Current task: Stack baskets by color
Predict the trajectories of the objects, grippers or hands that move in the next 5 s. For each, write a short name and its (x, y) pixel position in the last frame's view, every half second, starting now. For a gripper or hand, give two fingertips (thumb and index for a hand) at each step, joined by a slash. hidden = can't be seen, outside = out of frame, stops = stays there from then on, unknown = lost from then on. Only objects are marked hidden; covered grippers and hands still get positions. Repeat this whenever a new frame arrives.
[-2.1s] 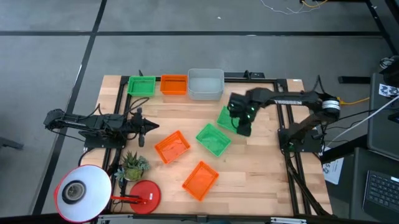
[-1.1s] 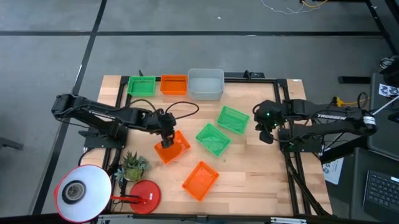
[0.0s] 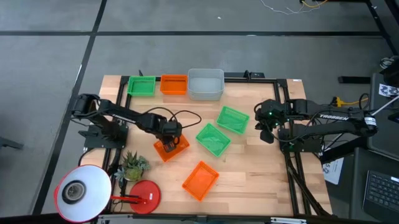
orange plastic basket: (171, 145) (168, 129) (167, 96) (171, 85) stops
robot's left gripper: (169, 135)/(171, 139) (170, 127)/(170, 127) (172, 75)/(172, 75) (174, 72)/(174, 72) (175, 71)/(175, 72) (175, 68)/(175, 71) (174, 65)/(174, 68) (175, 65)/(175, 68) (193, 101)/(194, 104) (197, 153)/(196, 156) (204, 176)/(202, 178)

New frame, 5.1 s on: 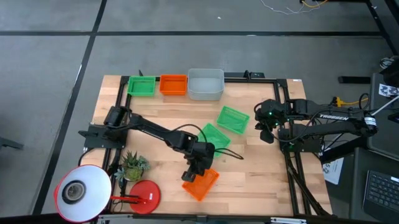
orange plastic basket: (200, 181) (198, 174) (190, 161) (182, 143) (176, 123) (176, 123) (176, 123) (176, 123) (176, 121) (174, 111) (173, 101)
robot's left gripper: (203, 172)/(202, 175) (197, 165)/(196, 168) (184, 152)/(184, 154) (180, 126)/(179, 129) (182, 118)/(182, 121) (170, 108)/(171, 110) (172, 104)/(174, 107) (171, 110)/(174, 113) (173, 113)/(176, 117) (174, 121)/(175, 122) (175, 97)/(175, 97)

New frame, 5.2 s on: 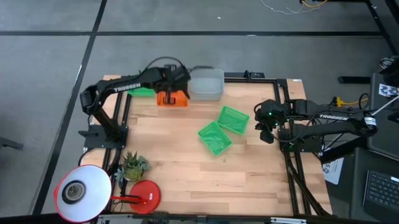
orange plastic basket: (172, 96) (171, 84) (171, 85) (171, 86) (171, 86) (171, 86) (171, 86) (171, 86) stops
human hand: outside (141, 210)/(143, 200) (145, 203)/(147, 192) (147, 205)/(148, 194) (149, 208)/(150, 196) (150, 206)/(150, 193) (153, 219)/(152, 209) outside outside outside outside
robot's left gripper: (174, 84)/(174, 84) (173, 69)/(173, 69) (173, 73)/(173, 73) (174, 72)/(174, 74) (177, 65)/(177, 68) (173, 68)/(173, 71) (177, 71)/(178, 74) (178, 101)/(179, 104) (179, 94)/(180, 96) (179, 104)/(179, 107) (168, 101)/(168, 103)

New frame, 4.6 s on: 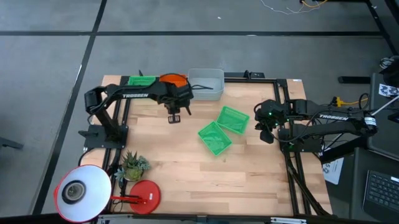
green plastic basket: (233, 119) (233, 119) (233, 119) (232, 120) (232, 120) (223, 119) (187, 114) (187, 114) (187, 114) (185, 113) (183, 113)
green plastic basket: (215, 138) (215, 138) (215, 138) (215, 138) (215, 138) (214, 139) (208, 141) (208, 141) (206, 140) (195, 138) (185, 135)
robot's left gripper: (177, 106)/(178, 109) (169, 98)/(169, 100) (172, 97)/(172, 99) (179, 111)/(180, 113) (168, 116)/(169, 118) (157, 119)/(158, 121) (156, 118)/(157, 121) (169, 118)/(170, 121) (163, 112)/(164, 114) (168, 113)/(168, 115) (185, 105)/(186, 110)
robot's right gripper: (256, 129)/(256, 128) (256, 129)/(256, 128) (256, 129)/(256, 128) (247, 128)/(248, 126) (237, 124)/(237, 123) (218, 118)/(219, 117) (213, 118)/(213, 117) (251, 130)/(252, 128) (222, 145)/(223, 144) (228, 131)/(229, 129) (260, 125)/(261, 124)

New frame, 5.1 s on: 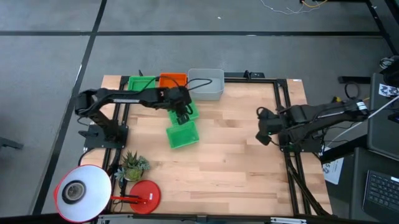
green plastic basket: (183, 113) (183, 113) (182, 113) (182, 113) (182, 113) (181, 114) (171, 105) (157, 94) (144, 83) (142, 80) (142, 80)
robot's left gripper: (186, 105)/(188, 109) (195, 111)/(197, 116) (197, 114)/(198, 118) (198, 118)/(199, 122) (193, 116)/(194, 120) (183, 118)/(184, 121) (165, 111)/(165, 111) (142, 94)/(142, 94) (138, 90)/(138, 90) (139, 86)/(139, 89) (138, 82)/(138, 86)

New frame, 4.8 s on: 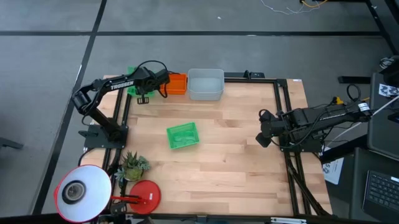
green plastic basket: (183, 135) (183, 135) (183, 135) (183, 135) (183, 135) (183, 135) (168, 125) (150, 103) (141, 87) stops
robot's left gripper: (137, 83)/(138, 87) (139, 82)/(139, 86) (140, 83)/(140, 87) (172, 109)/(173, 113) (185, 121)/(185, 125) (185, 123)/(185, 127) (175, 123)/(175, 123) (150, 83)/(150, 83) (138, 76)/(138, 76) (139, 73)/(139, 75) (142, 67)/(141, 71)

